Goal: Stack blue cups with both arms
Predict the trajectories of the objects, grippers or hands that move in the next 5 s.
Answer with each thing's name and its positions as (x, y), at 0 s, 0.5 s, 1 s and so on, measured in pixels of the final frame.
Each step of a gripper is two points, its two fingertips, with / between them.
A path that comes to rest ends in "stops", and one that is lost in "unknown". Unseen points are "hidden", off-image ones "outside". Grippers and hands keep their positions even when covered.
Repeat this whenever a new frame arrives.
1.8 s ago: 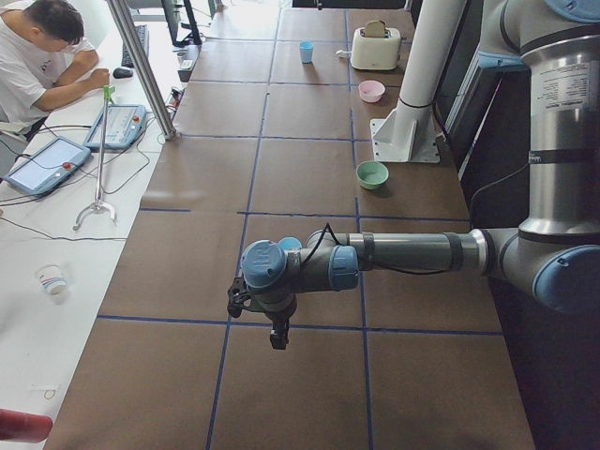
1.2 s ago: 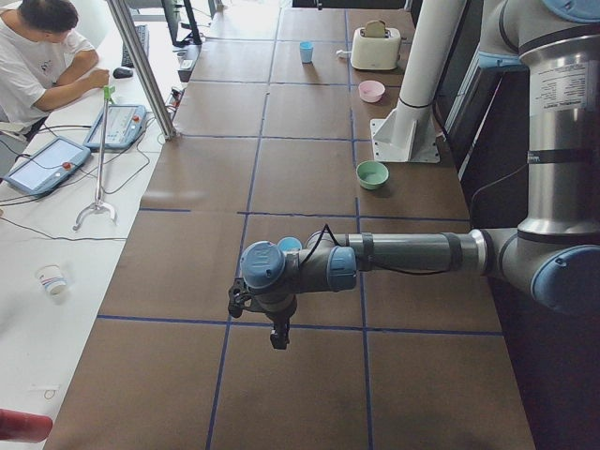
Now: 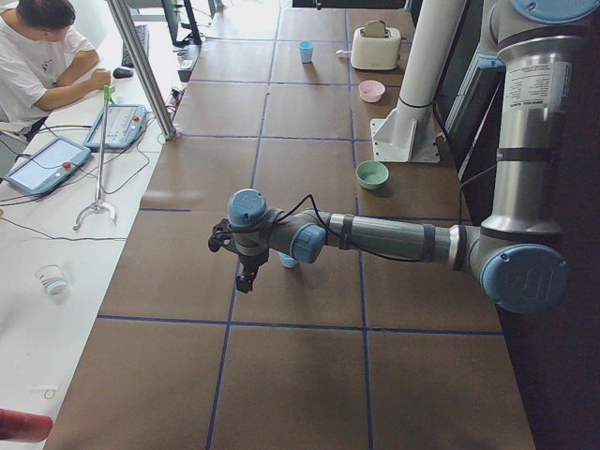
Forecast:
light blue cup: (290, 252) (290, 252) (290, 252) (288, 248) (283, 238) (279, 229) (278, 207) (280, 169) (283, 131) stops
robot's left gripper: (248, 292)/(263, 265) (277, 280)/(284, 253) (286, 277)/(289, 251) (291, 278)/(294, 254) (291, 270)/(292, 265) (283, 251)/(283, 250) (267, 201)/(268, 200) (278, 148)/(278, 147) (283, 135)/(283, 134) (283, 137)/(284, 127) (278, 145)/(282, 128)

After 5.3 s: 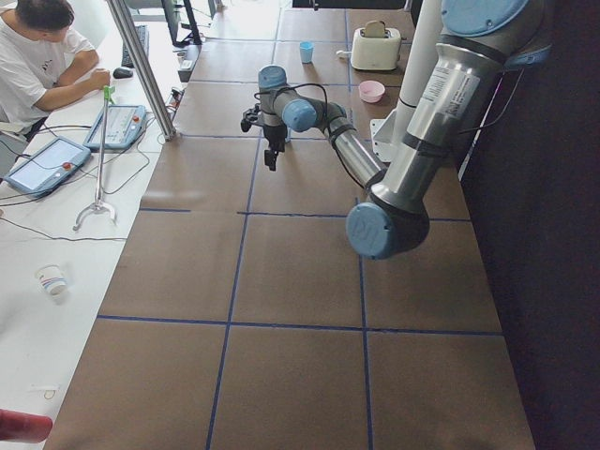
light blue cup: (307, 52) (307, 52) (307, 52) (307, 52) (307, 52) (306, 51) (303, 51) (301, 50) (292, 66) (283, 86) (281, 106)
robot's left gripper: (273, 172)/(282, 154) (272, 256)/(284, 229) (300, 316)/(307, 283) stops
robot's right gripper: (315, 7)/(311, 2) (307, 10)/(303, 4) (298, 17)/(295, 10) (295, 34)/(294, 26) (302, 40)/(300, 32) (307, 44)/(305, 36) (307, 45)/(306, 42) (304, 44)/(304, 44) (290, 52)/(290, 52) (286, 79)/(287, 78) (285, 99)/(286, 99)

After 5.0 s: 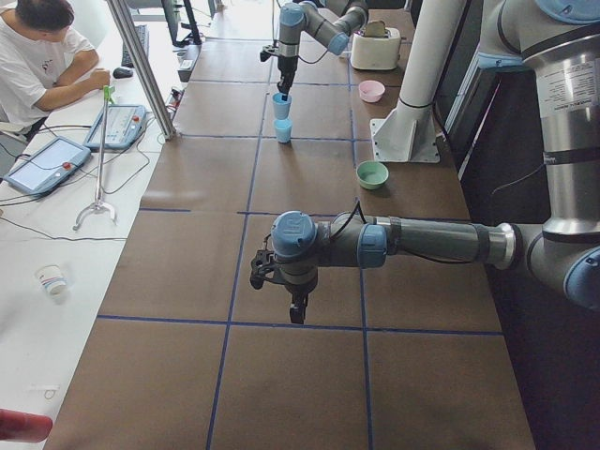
light blue cup: (281, 106) (282, 114) (282, 122) stops
robot's right gripper: (285, 99)/(286, 98) (288, 105)/(288, 104) (288, 106)/(288, 105) (287, 109)/(291, 102) (278, 96)/(283, 85) (274, 52)/(273, 43) (300, 17)/(295, 11) (315, 11)/(311, 5) stops

